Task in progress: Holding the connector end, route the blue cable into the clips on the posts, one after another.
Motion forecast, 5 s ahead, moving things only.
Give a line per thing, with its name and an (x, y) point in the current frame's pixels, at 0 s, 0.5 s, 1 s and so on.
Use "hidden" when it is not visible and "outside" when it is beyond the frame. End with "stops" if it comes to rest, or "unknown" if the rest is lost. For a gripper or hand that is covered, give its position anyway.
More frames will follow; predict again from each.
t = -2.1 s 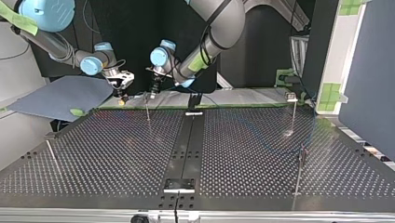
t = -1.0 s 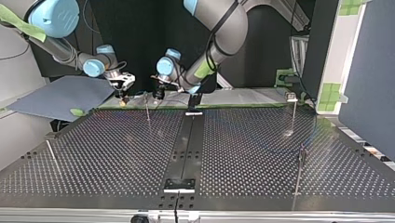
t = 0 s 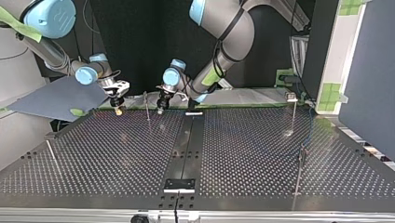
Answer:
blue cable: (231, 121) (231, 122) (231, 122) (231, 120) (232, 116) (232, 114) stops
robot's left gripper: (160, 112) (161, 112) (163, 110) (161, 108) (163, 101) (158, 84) (155, 88) (151, 90) stops

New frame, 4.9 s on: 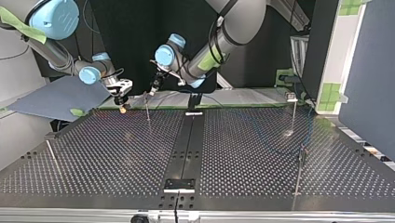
blue cable: (233, 111) (233, 111) (234, 111) (234, 111) (235, 111) (235, 111) (235, 111) (231, 113) (227, 115) (223, 117) (223, 117)
robot's left gripper: (153, 91) (158, 93) (167, 86) (172, 82) (181, 80) (193, 81) (200, 76) (208, 65) (216, 54) stops
robot's right gripper: (126, 108) (126, 108) (128, 107) (130, 107) (130, 107) (130, 107) (130, 107) (123, 108) (110, 109) (105, 116) (105, 117)

